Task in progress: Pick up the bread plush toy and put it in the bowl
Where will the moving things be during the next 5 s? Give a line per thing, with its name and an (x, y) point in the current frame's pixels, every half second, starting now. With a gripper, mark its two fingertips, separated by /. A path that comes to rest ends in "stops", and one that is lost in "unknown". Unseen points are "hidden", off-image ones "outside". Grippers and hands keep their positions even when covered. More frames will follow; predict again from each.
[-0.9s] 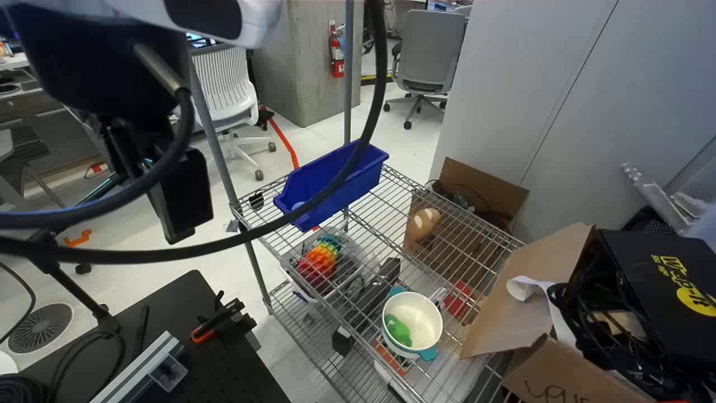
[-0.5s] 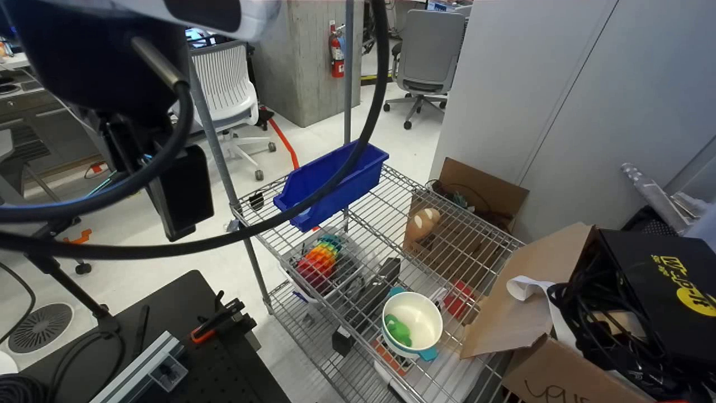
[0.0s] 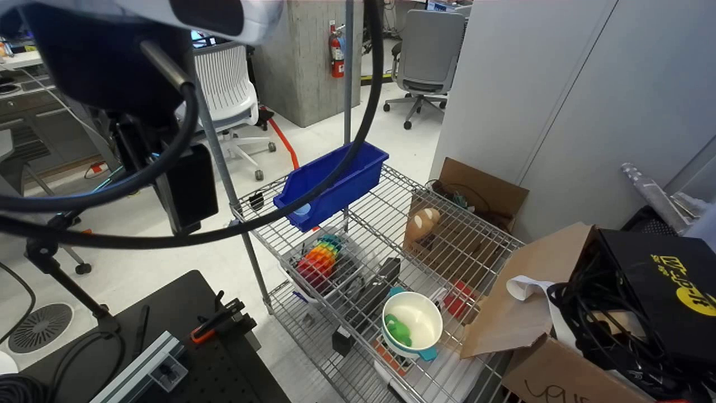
brown bread plush toy: (423, 224) (423, 224) (423, 224) (423, 224) (423, 224) (423, 224) (423, 224) (423, 223) (423, 221) (419, 208) (410, 196)
gripper: (188, 232)/(143, 173) (278, 186)/(252, 145) (350, 174)/(330, 142) (394, 182)/(379, 154) (425, 201)/(414, 174) (424, 223)/(416, 197) (421, 237)/(417, 213) (421, 239)/(418, 221) (424, 231)/(423, 227) (416, 222)/(415, 220) (397, 183)/(397, 181)

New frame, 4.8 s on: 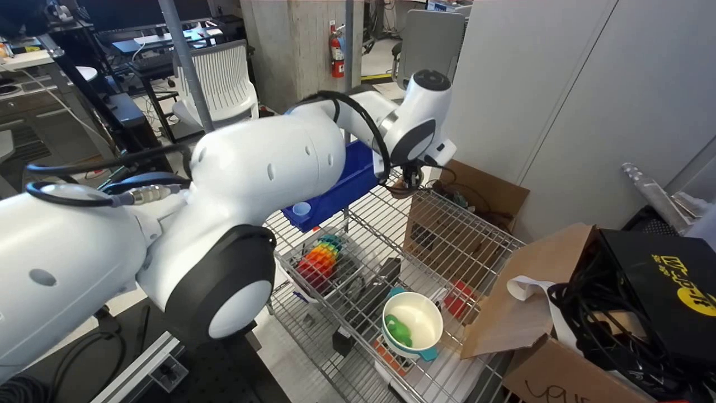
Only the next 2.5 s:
brown bread plush toy: (409, 185) (412, 212) (375, 235) (350, 255) (346, 261) (346, 261)
gripper: (406, 187)/(406, 185) (407, 209)/(407, 207) (367, 233)/(367, 231) (350, 261)/(350, 260) (343, 266)/(344, 259) (344, 227)/(342, 215)

